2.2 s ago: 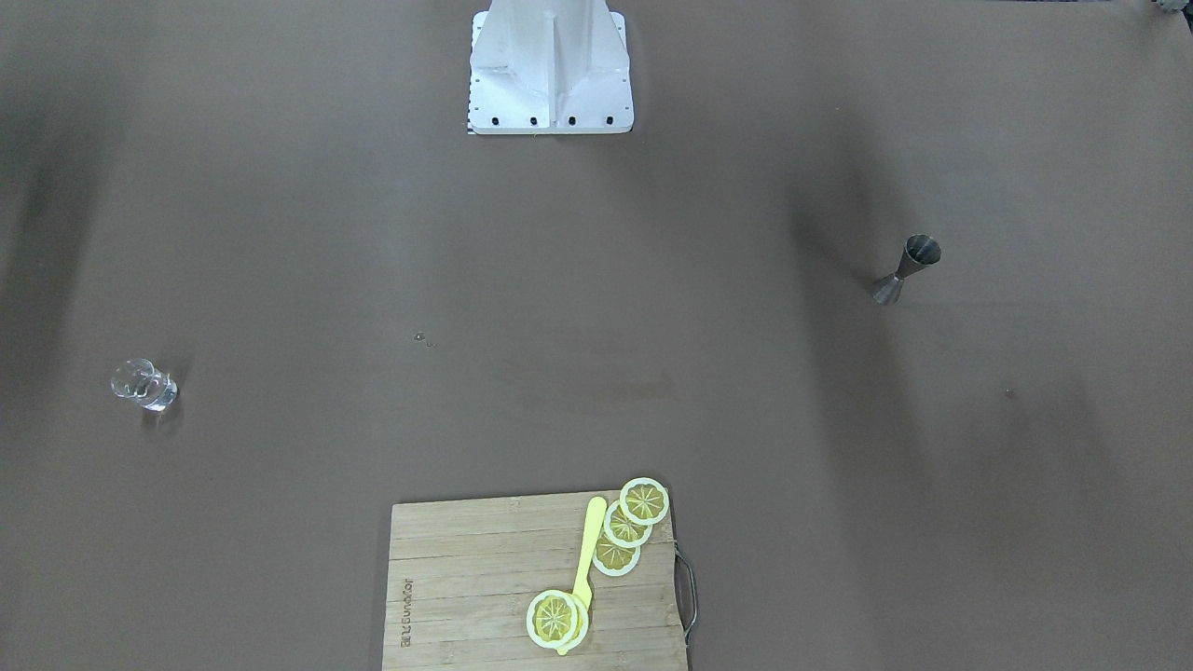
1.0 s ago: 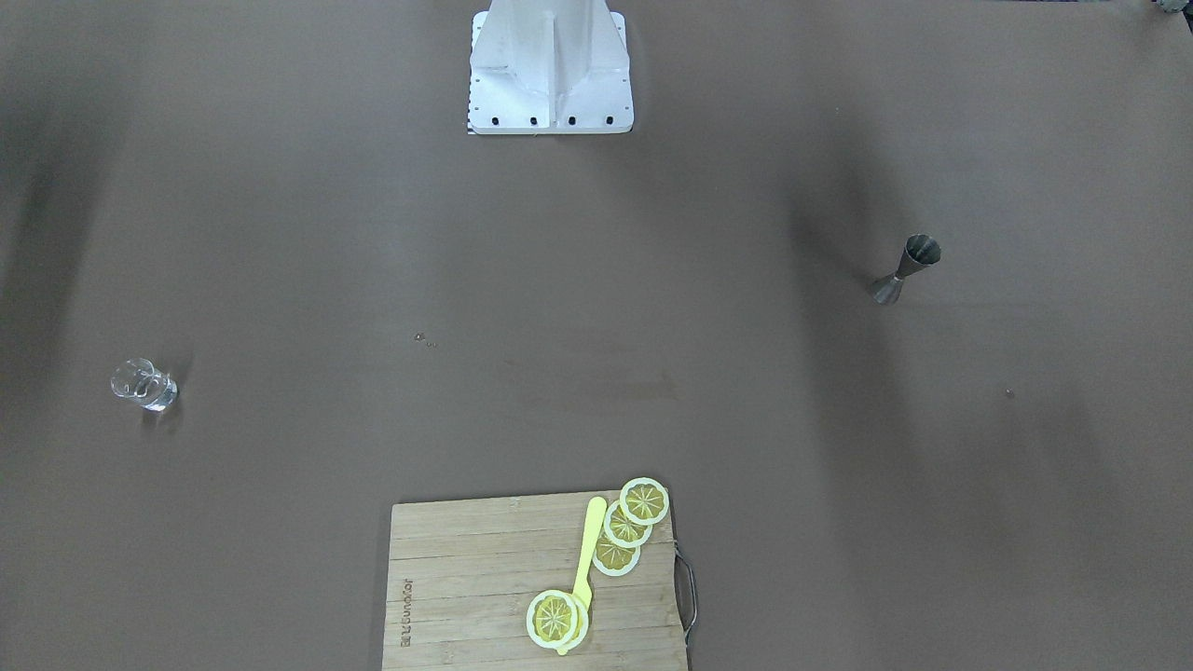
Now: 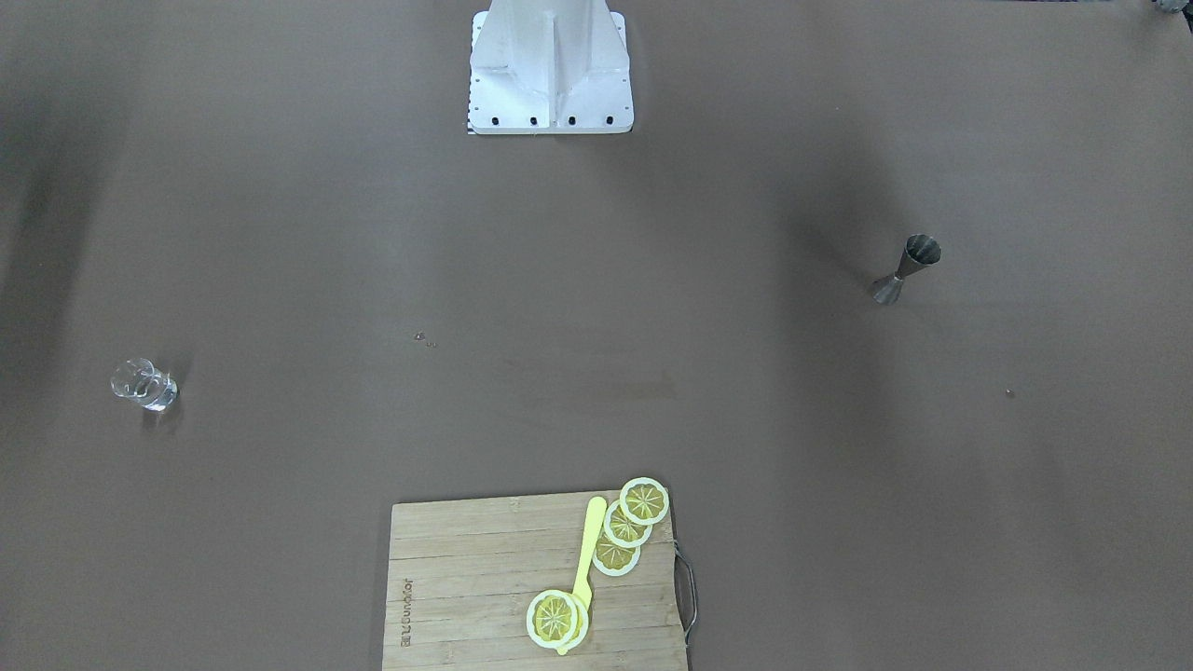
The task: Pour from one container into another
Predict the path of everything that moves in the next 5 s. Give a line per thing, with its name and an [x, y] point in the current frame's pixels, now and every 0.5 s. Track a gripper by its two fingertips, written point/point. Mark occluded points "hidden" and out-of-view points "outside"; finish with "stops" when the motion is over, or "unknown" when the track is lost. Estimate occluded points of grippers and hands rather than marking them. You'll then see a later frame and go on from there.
robot's left gripper: outside outside outside outside outside outside/[1124, 230] [1146, 236]/[1063, 228] [1108, 223]/[1027, 216] [1114, 207]/[1034, 200] [1089, 203]/[1010, 195] [1059, 209]/[983, 201]

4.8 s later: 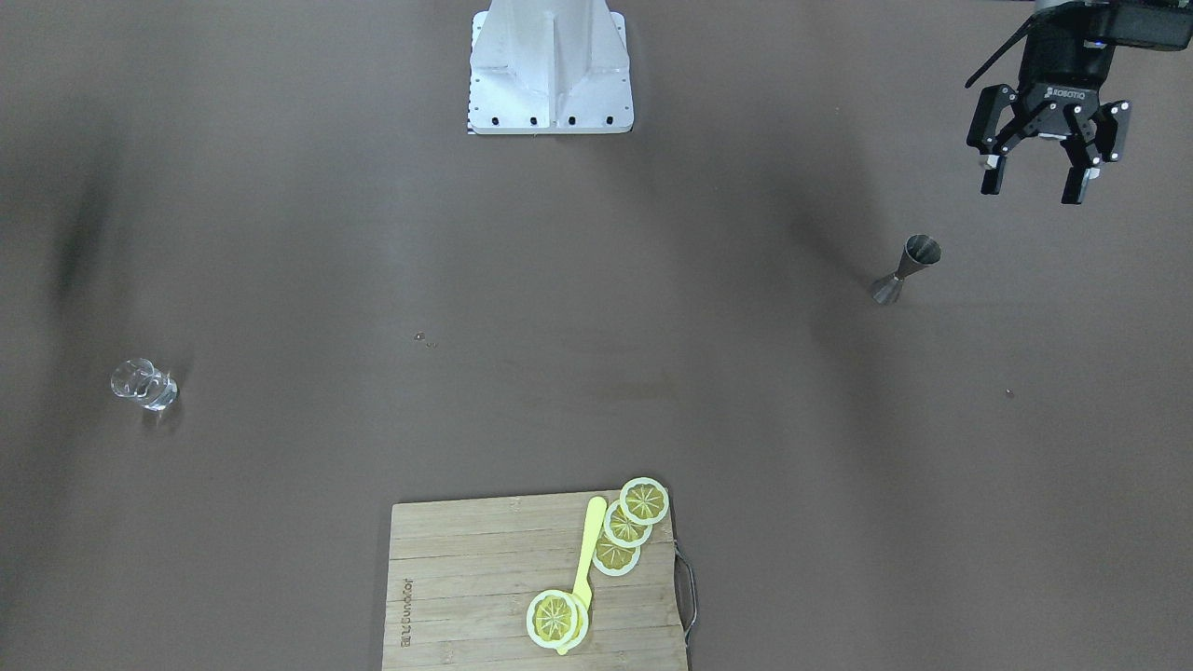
robot's left gripper: [1071, 204]/[993, 196] [1034, 224]/[960, 217] [999, 236]/[929, 230] [971, 258]/[905, 253] [954, 273]/[890, 270] [942, 288]/[882, 285] [934, 292]/[878, 289] [928, 297]/[886, 294] [913, 299]/[899, 298] [911, 296]/[898, 296] [899, 289]/[885, 288]
robot's right gripper: outside [15, 299]/outside [46, 318]/outside [105, 317]/[35, 351] [136, 315]/[66, 350] [136, 323]/[63, 357] [143, 342]/[70, 376] [165, 362]/[94, 397] [165, 357]/[97, 394] [159, 357]/[90, 393] [189, 357]/[120, 392]

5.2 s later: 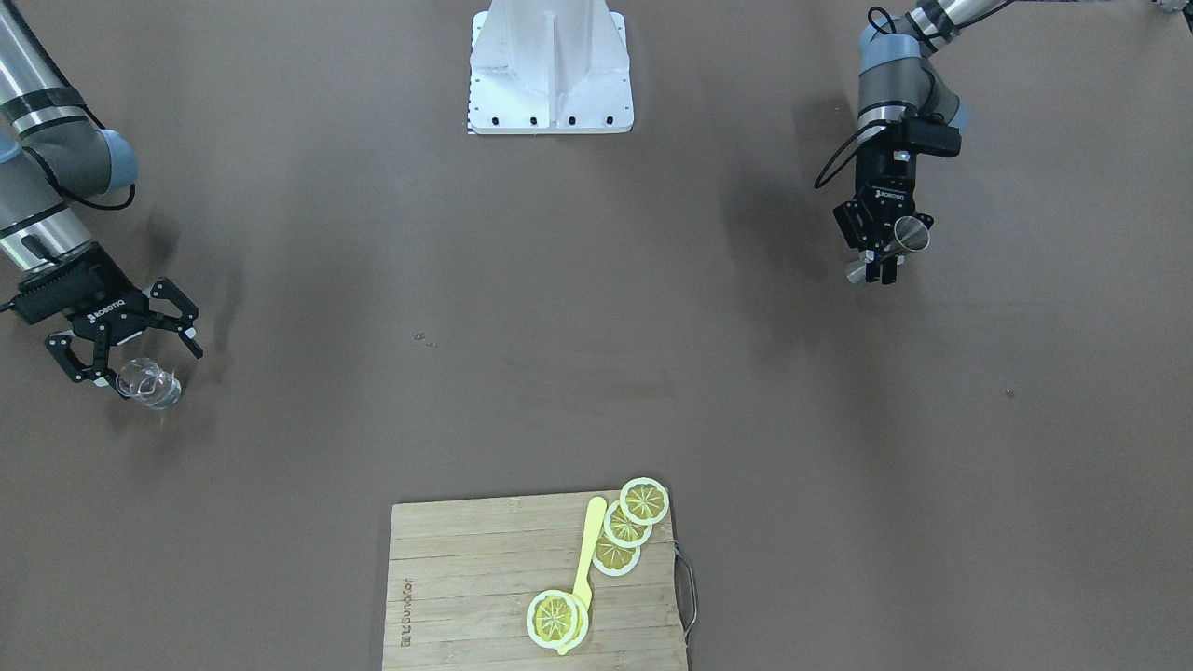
small clear glass cup: [149, 384] [151, 383] [153, 382] [154, 381] [155, 380] [179, 365] [211, 346] [246, 322] [277, 282] [309, 242] [337, 216]
steel double-cone jigger: [891, 250] [848, 241] [803, 231] [755, 219] [706, 207] [641, 225] [571, 249] [506, 271] [496, 265] [486, 258] [474, 255]
robot's left gripper: [887, 285]/[874, 283] [836, 279]/[823, 276] [795, 268]/[782, 263] [744, 255]/[732, 248] [688, 244]/[677, 235] [621, 259]/[612, 249] [564, 288]/[556, 277] [496, 305]/[491, 294] [487, 289]/[486, 277] [467, 278]/[467, 266] [460, 283]/[460, 271]
robot's right gripper: [198, 360]/[131, 396] [205, 371]/[140, 406] [198, 377]/[144, 407] [189, 382]/[148, 404] [185, 385]/[149, 405] [197, 375]/[160, 397] [251, 353]/[215, 380] [279, 325]/[246, 355] [311, 283]/[279, 314] [341, 232]/[311, 264] [371, 215]/[344, 247]

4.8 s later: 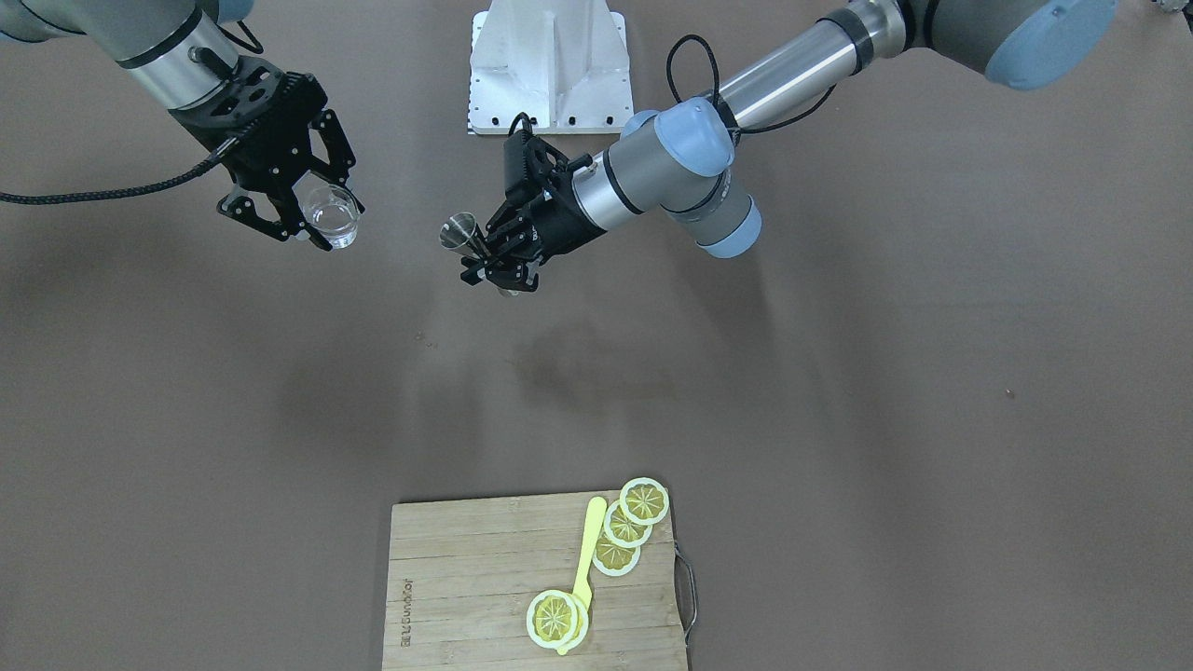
small clear glass cup: [330, 216] [351, 214] [371, 213] [378, 215] [385, 217] [391, 218] stops
steel double-cone jigger: [479, 254] [466, 257] [453, 261] stops
robot's left gripper: [465, 281]/[465, 269] [447, 289]/[447, 277] [438, 291]/[438, 279] stops
robot's right gripper: [359, 218]/[331, 250] [389, 211]/[365, 244] [391, 215]/[369, 248] [378, 225]/[356, 259] [396, 222]/[376, 255] [404, 218]/[384, 250] [404, 214]/[384, 246] [399, 214]/[380, 246] [402, 223]/[385, 255] [403, 220]/[385, 252] [395, 213]/[377, 245]

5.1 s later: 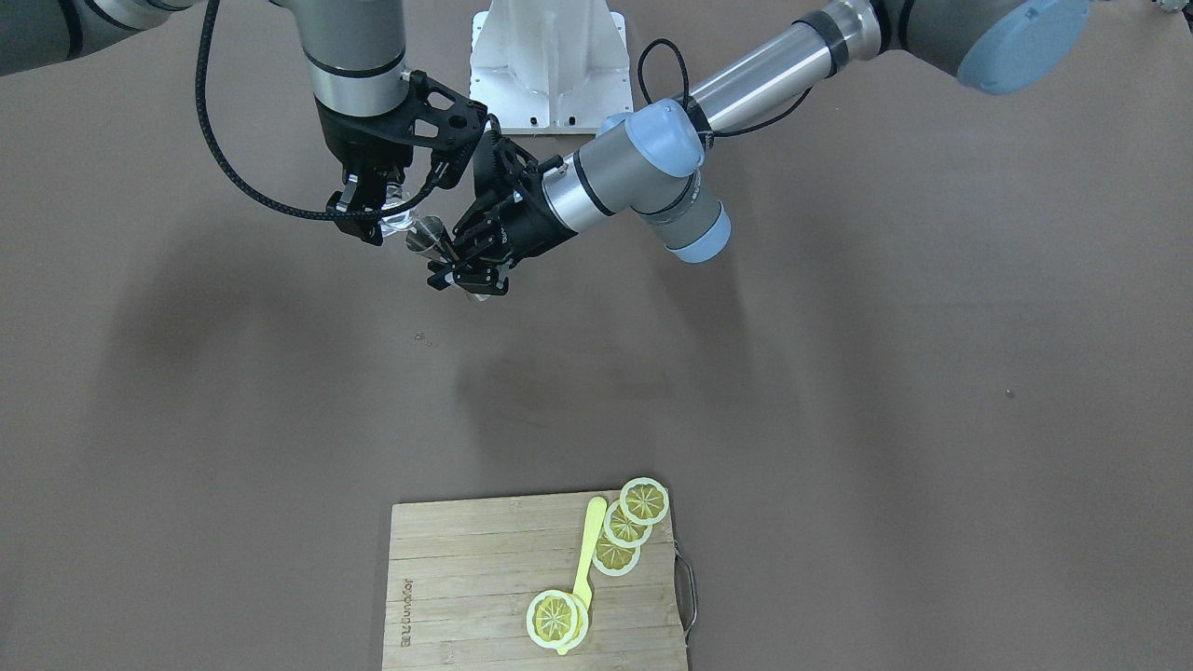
small clear glass cup: [395, 216] [395, 215] [395, 214] [395, 213] [385, 215] [373, 219] [337, 242] [300, 265] [238, 303] [164, 347] [134, 369]
steel double-cone jigger: [449, 255] [449, 255] [449, 255] [449, 255] [448, 251] [449, 246] [493, 234] [538, 223] [598, 210] [672, 199] [744, 209]
robot's left gripper: [432, 286]/[432, 274] [432, 285]/[432, 273] [433, 286]/[433, 274] [432, 285]/[432, 273] [431, 283]/[431, 271] [432, 277]/[432, 265] [464, 267]/[464, 255] [511, 255]/[510, 243] [580, 244]/[577, 232] [652, 228]/[647, 217] [733, 222]/[725, 211]
robot's right gripper: [394, 212]/[376, 244] [393, 212]/[376, 244] [397, 215]/[381, 247] [394, 210]/[378, 242] [396, 214]/[381, 246] [376, 222]/[358, 253] [328, 228]/[304, 258] [312, 263]/[282, 293] [283, 302]/[247, 331] [190, 353]/[145, 378] [123, 368]/[75, 388]

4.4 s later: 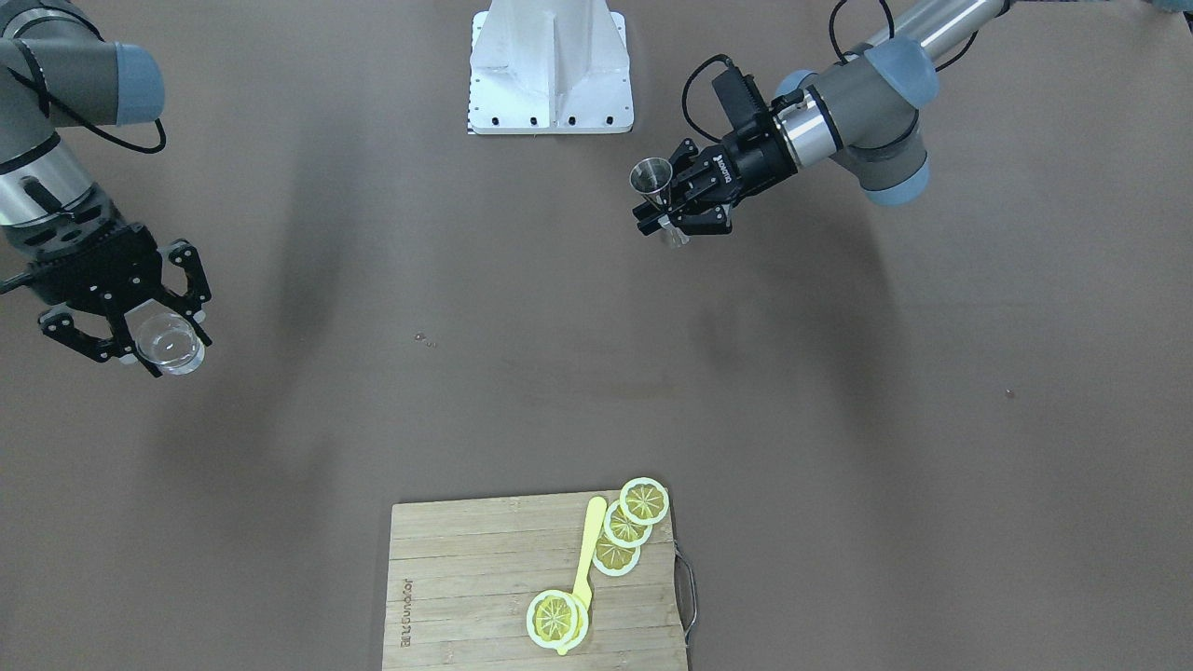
small clear glass cup: [170, 343] [139, 365] [109, 388] [93, 402] [123, 393] [153, 384] [179, 374] [190, 362] stops
steel double-cone jigger: [660, 198] [732, 208] [803, 218] [863, 227] [886, 234] [908, 241] [930, 247] [946, 253] [956, 259] [961, 262] [965, 263]
robot's left gripper: [639, 231]/[635, 220] [719, 221]/[713, 210] [795, 247]/[784, 238] [854, 272]/[838, 265] [897, 284]/[880, 280] [915, 293]/[899, 290] [931, 282]/[916, 280] [949, 287]/[934, 285] [960, 295]/[946, 294] stops
robot's right gripper: [206, 347]/[163, 373] [130, 364]/[81, 385] [105, 402]/[58, 421] [134, 415]/[90, 431] [186, 404]/[145, 420] [201, 394]/[161, 409] [204, 384]/[166, 400] [217, 373]/[180, 388] [222, 368]/[186, 384] [226, 367]/[189, 383] [235, 348]/[167, 378]

